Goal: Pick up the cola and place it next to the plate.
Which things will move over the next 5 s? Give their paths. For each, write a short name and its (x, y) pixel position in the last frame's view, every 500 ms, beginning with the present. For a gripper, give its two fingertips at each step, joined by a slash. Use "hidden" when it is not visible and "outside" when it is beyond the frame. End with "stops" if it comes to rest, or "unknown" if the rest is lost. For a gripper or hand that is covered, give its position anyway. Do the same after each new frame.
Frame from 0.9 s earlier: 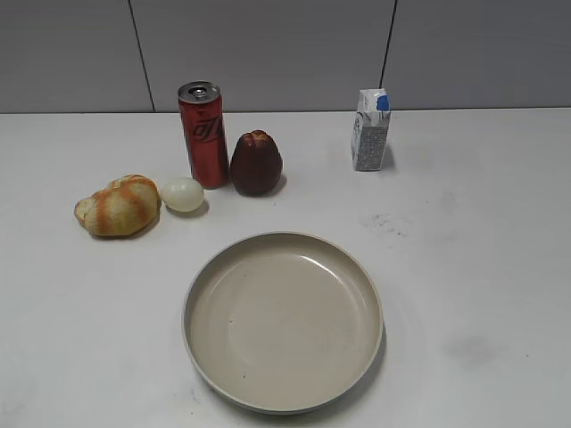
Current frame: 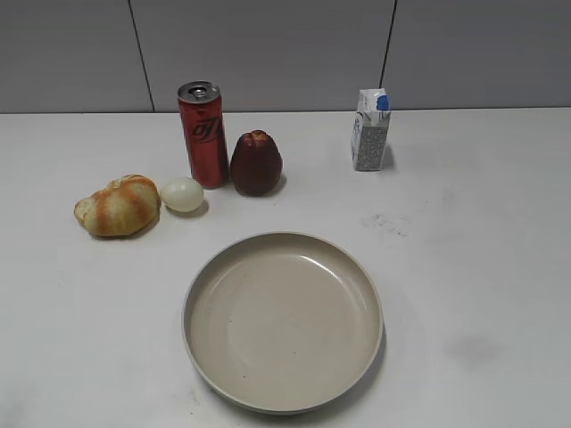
red cola can: (203, 135) (203, 135) (203, 135) (203, 135) (203, 135) (203, 135) (199, 130) (174, 104) (179, 100) (208, 114) (237, 128)
robot's left gripper: outside outside (86, 48)/(144, 64) (167, 65)/(215, 74) (179, 85)/(224, 95) (187, 102)/(229, 113) (194, 105)/(227, 114) (179, 74)/(213, 84) (112, 9)/(155, 19) (112, 34)/(156, 38) (216, 70)/(257, 79)

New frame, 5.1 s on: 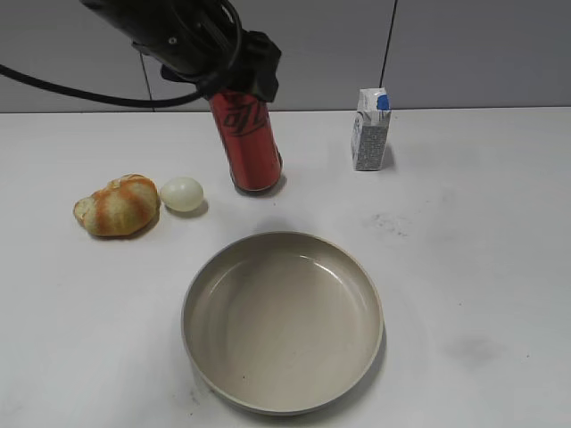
red cola can: (244, 131) (283, 154) (277, 177) stops
robot's left gripper: (232, 86)/(271, 98) (273, 119)/(308, 134) (269, 146)/(303, 163) (266, 152)/(305, 171) (263, 112)/(310, 133) (182, 2)/(236, 25) (1, 14)/(53, 23) outside outside stops

